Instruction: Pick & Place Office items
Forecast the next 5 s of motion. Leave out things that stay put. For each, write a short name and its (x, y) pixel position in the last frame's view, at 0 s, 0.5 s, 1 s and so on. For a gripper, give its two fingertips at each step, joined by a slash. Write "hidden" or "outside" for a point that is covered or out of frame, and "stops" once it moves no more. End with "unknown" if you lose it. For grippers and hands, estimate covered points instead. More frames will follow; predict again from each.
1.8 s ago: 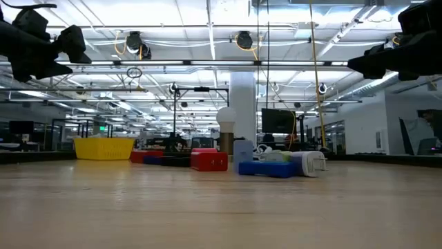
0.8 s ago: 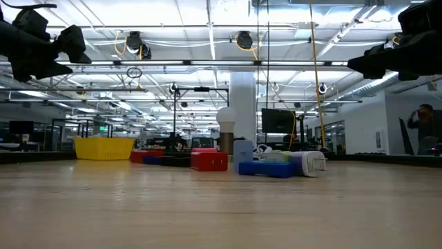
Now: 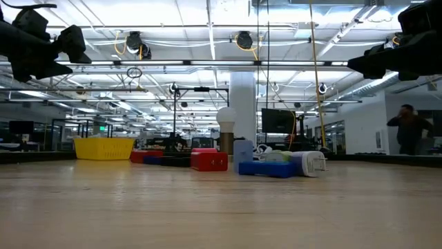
purple and white charger: (306, 164) (306, 164) (306, 164) (306, 164) (306, 164) (306, 164) (306, 164) (307, 164) (307, 164) (312, 149) (325, 89)
robot's right gripper: (368, 56)/(349, 61) (368, 56)/(349, 61) (373, 27)/(352, 44) (356, 11)/(343, 33) (324, 15)/(315, 40) (290, 96)/(289, 108) (299, 141)/(300, 143) (314, 174)/(313, 171) (315, 173)/(314, 168) (318, 167)/(316, 165) (315, 91)/(313, 95)

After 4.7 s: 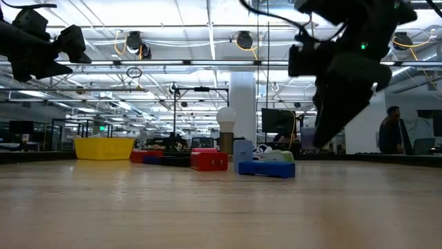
purple and white charger: (316, 139) (331, 55) hidden hidden hidden hidden hidden hidden hidden hidden hidden
robot's right gripper: (319, 143)/(318, 142) (332, 57)/(328, 67) outside/(435, 8) outside outside outside outside outside outside outside (427, 60)/(394, 81)

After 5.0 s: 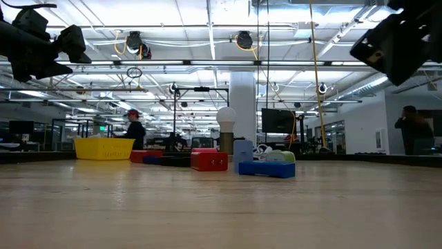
green and white charger: (280, 162) (280, 162) (280, 162) (280, 162) (280, 162) (279, 162) (281, 162) (294, 164) (303, 165) stops
robot's right gripper: (427, 60)/(394, 81) (350, 66)/(329, 78) (262, 28)/(253, 42) (224, 37)/(220, 47) (240, 83)/(234, 83) (278, 127)/(264, 123) (289, 149)/(271, 142) (320, 160)/(294, 157) (307, 155)/(288, 151) (319, 162)/(298, 158) (318, 163)/(298, 159)

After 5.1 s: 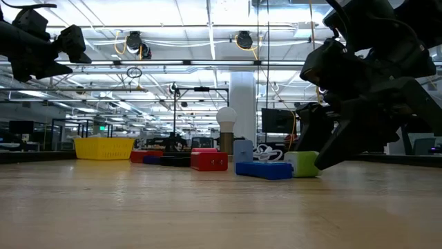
green and white charger: (303, 165) (303, 165) (301, 164) (299, 152) (298, 90) (303, 52) (313, 29) (324, 11) (334, 21) (340, 44) (351, 45)
robot's right gripper: (318, 163)/(298, 159) (315, 163)/(299, 159) (312, 162)/(302, 160) (306, 151)/(298, 151) (300, 85)/(292, 92) (311, 38)/(301, 48) (319, 3)/(309, 19) outside/(319, 13) (340, 6)/(330, 20) (345, 36)/(336, 49) (346, 44)/(337, 57)

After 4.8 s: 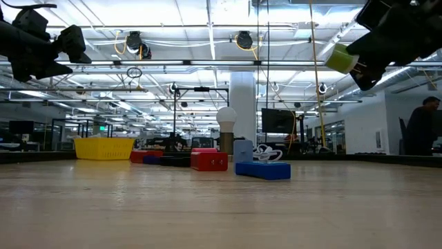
green and white charger: (342, 59) (366, 24) (380, 2) hidden hidden hidden hidden hidden hidden hidden hidden
robot's right gripper: (347, 49)/(339, 62) (360, 20)/(348, 39) outside outside outside outside outside outside outside outside outside

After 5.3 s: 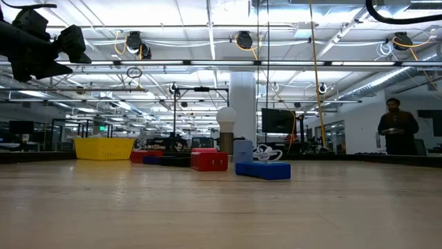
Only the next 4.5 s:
robot's right gripper: outside outside outside outside/(441, 70) (402, 60)/(371, 79) (321, 64)/(309, 76) (291, 5)/(281, 29) (266, 115)/(269, 120) (267, 162)/(275, 160) (281, 179)/(285, 172)

